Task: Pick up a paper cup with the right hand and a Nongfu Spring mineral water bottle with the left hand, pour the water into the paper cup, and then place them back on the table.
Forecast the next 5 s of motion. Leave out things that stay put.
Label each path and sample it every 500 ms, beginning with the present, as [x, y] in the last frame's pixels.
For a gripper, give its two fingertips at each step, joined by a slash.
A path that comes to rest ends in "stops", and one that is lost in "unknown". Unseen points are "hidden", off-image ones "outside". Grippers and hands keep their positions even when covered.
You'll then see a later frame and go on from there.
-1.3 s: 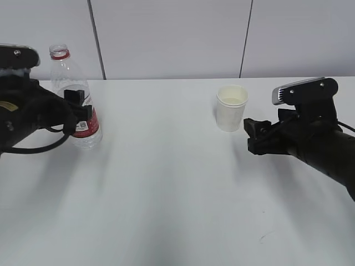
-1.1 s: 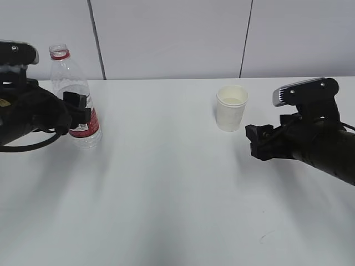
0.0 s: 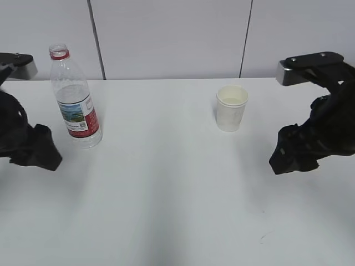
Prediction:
robot's left gripper: [23, 152]/[49, 160] outside outside outside outside stops
robot's right gripper: [278, 163]/[308, 151] [301, 167]/[339, 160] [323, 169]/outside outside outside outside stops

